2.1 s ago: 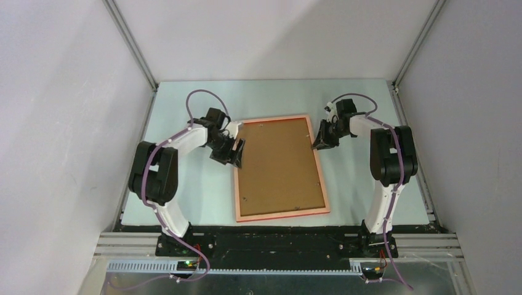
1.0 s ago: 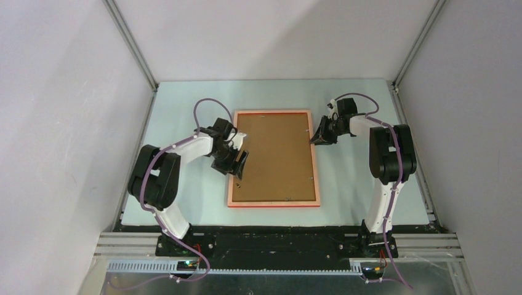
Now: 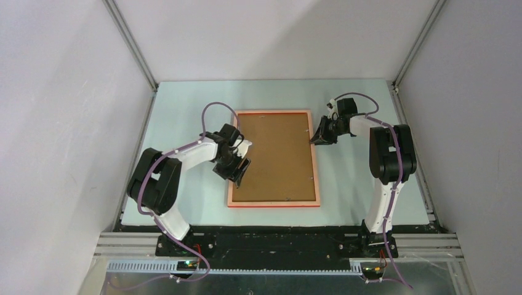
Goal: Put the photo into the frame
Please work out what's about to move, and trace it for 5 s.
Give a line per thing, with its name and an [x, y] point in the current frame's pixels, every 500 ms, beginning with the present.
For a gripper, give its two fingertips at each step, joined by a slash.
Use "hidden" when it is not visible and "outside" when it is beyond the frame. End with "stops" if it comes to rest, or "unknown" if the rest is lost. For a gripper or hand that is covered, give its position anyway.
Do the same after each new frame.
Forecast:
red picture frame with photo: [273, 158] [273, 158] [273, 158] [275, 158] [274, 159] [273, 160] [289, 161] [289, 166] [286, 171] stops
robot's left gripper: [227, 179]/[239, 185] [228, 182]/[236, 186] [228, 182]/[235, 186] [220, 177]/[235, 186] [210, 152]/[227, 156] [211, 152]/[227, 155] [213, 133]/[231, 138] [227, 133]/[244, 140] [231, 135]/[247, 142] [234, 139]/[248, 146] [234, 143]/[245, 148]
robot's right gripper: [312, 142]/[314, 143] [312, 142]/[314, 143] [312, 143]/[314, 143] [313, 143]/[314, 143] [308, 146]/[316, 147] [312, 149]/[315, 149] [316, 134]/[318, 133] [310, 134]/[311, 133] [303, 138]/[304, 136] stops

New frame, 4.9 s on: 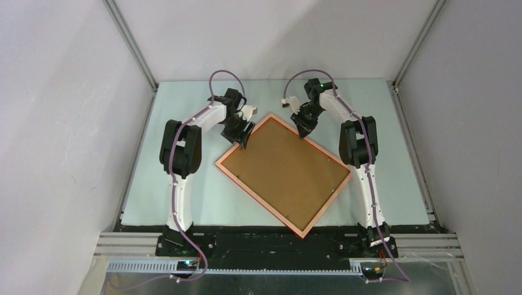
robot's left gripper: [234, 143]/[245, 148] [236, 143]/[242, 146] [238, 144]/[240, 145] [232, 141]/[241, 146] [236, 129]/[246, 134] [240, 135]/[248, 138] [246, 137]/[247, 137] [233, 142]/[233, 142] [224, 155]/[224, 155] [223, 158]/[223, 158] [224, 166]/[227, 166]
robot's right gripper: [301, 139]/[302, 137] [301, 139]/[302, 137] [301, 138]/[302, 137] [301, 138]/[303, 137] [302, 138]/[305, 135] [311, 134]/[319, 130] [332, 152]/[341, 149] [338, 154]/[348, 153] [332, 156]/[344, 156] [329, 160]/[342, 160] [329, 156]/[341, 156]

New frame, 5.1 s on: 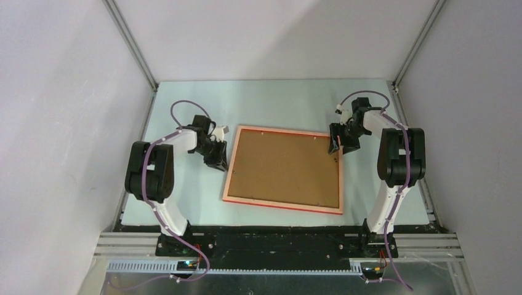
robot's left gripper: [226, 170]/[228, 170] [225, 173]/[231, 173] [224, 173]/[233, 173] [224, 172]/[233, 172] [224, 172]/[233, 172] [219, 165]/[231, 167] [216, 154]/[230, 159] [213, 153]/[227, 159] [210, 153]/[224, 159] stops
robot's right gripper: [329, 153]/[341, 153] [333, 156]/[346, 155] [339, 160]/[349, 158] [341, 160]/[347, 159] [341, 160]/[347, 158] [342, 158]/[354, 156] [326, 172]/[335, 165] [306, 205]/[308, 191] [297, 212]/[299, 197] [297, 212]/[298, 199] [297, 208]/[298, 206]

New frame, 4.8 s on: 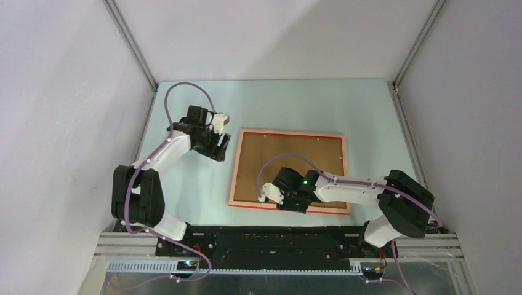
red picture frame with photo: [291, 170] [292, 167] [291, 161] [294, 155] [295, 153] [295, 149] [287, 149] [278, 154] [274, 155] [276, 151] [284, 140]
robot's left gripper: [210, 152]/[224, 159] [206, 143]/[221, 154] [217, 142]/[230, 162] [240, 149]/[246, 174] [255, 150]/[257, 168] [259, 155]/[259, 159] [251, 154]/[251, 159] [242, 154]/[242, 160] [237, 154]/[237, 159] [233, 152]/[233, 157] [221, 119]/[230, 146]
robot's right gripper: [297, 209]/[298, 204] [298, 204]/[298, 202] [294, 192]/[295, 190] [294, 176]/[295, 175] [298, 170]/[298, 169] [302, 167]/[305, 161] [319, 169]/[329, 146] [323, 168]/[333, 143] [316, 160]/[319, 149] [315, 161]/[316, 155] [313, 149]/[315, 143]

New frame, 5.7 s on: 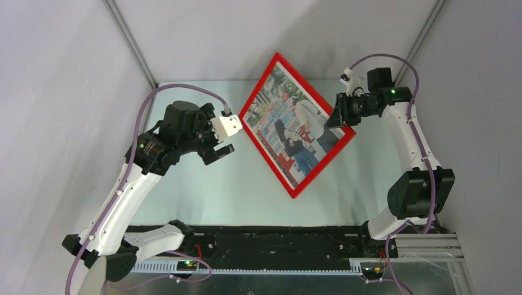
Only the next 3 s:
red picture frame with photo: [294, 125] [294, 131] [291, 139] [289, 142] stops
robot's left gripper: [209, 122]/[222, 148] [213, 127]/[226, 152] [218, 128]/[230, 151] [221, 128]/[233, 151] [220, 129]/[233, 151] [198, 134]/[219, 147] [167, 131]/[194, 133]
robot's right gripper: [326, 126]/[329, 126] [328, 141]/[330, 143] [324, 155]/[329, 159] [322, 157]/[331, 165] [329, 164]/[344, 170] [346, 147]/[366, 146] [352, 141]/[375, 139]

